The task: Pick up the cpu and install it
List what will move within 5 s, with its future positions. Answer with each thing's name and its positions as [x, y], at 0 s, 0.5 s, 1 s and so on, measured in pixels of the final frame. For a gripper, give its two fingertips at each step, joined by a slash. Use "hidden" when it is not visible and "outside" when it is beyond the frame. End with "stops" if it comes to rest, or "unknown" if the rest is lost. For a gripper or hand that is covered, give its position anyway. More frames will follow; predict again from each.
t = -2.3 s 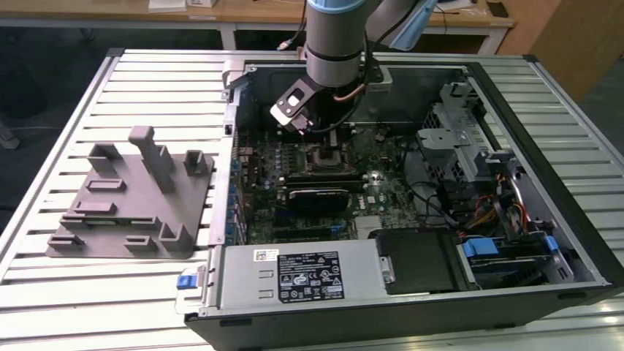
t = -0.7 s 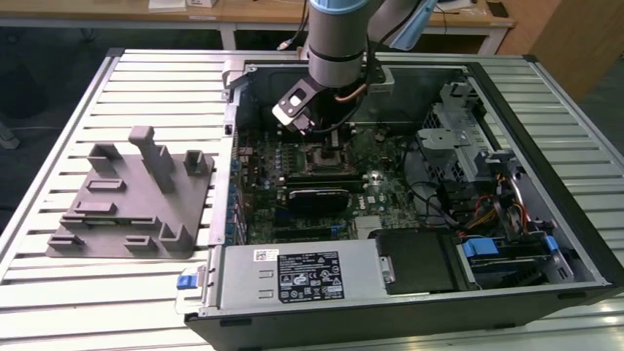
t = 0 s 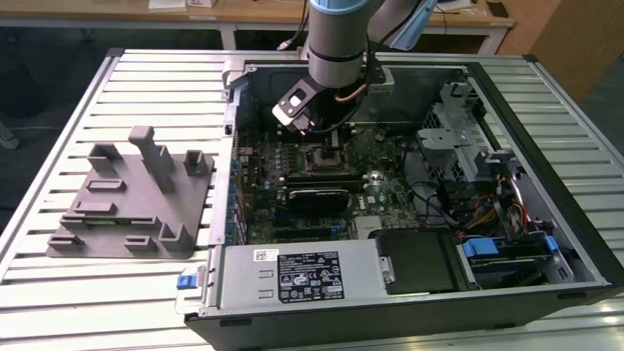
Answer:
gripper: [327, 160]/[327, 160] [327, 160]/[327, 160] [327, 158]/[327, 158] [328, 153]/[328, 153] [329, 147]/[329, 147] [330, 144]/[330, 143] stops

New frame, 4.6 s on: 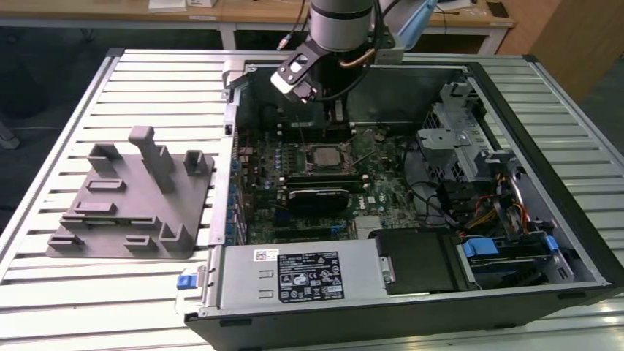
gripper: [330, 140]/[330, 140] [330, 139]/[330, 139] [331, 138]/[330, 138] [332, 138]/[332, 138] [335, 138]/[335, 138] [339, 138]/[339, 138] [342, 138]/[342, 138] [346, 138]/[346, 138] [349, 138]/[349, 138] [353, 138]/[353, 138] [359, 138]/[359, 138]

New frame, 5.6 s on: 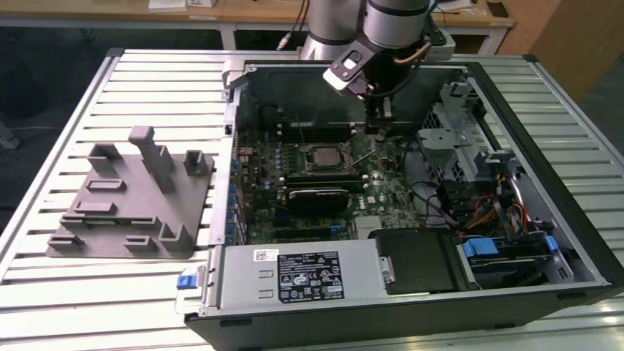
gripper: [369, 138]/[369, 138] [379, 138]/[378, 137] [385, 138]/[385, 137] [385, 141]/[385, 140] [384, 144]/[384, 144] [383, 147]/[383, 147] [383, 147]/[383, 147] [379, 147]/[379, 147] [372, 147]/[372, 147] [364, 147]/[363, 147] [355, 148]/[355, 147]

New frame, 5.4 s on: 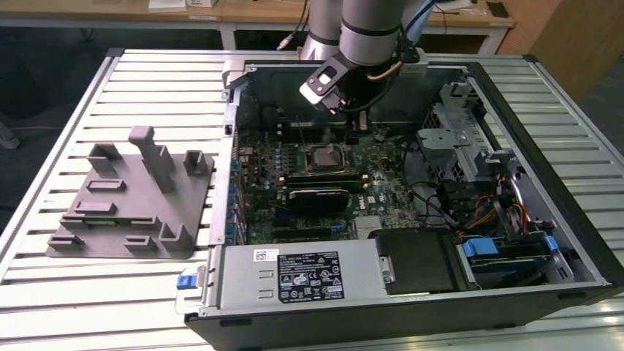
gripper: [350, 148]/[350, 147] [346, 148]/[346, 147] [342, 148]/[342, 148] [337, 150]/[337, 149] [334, 151]/[333, 151] [330, 153]/[330, 153] stops

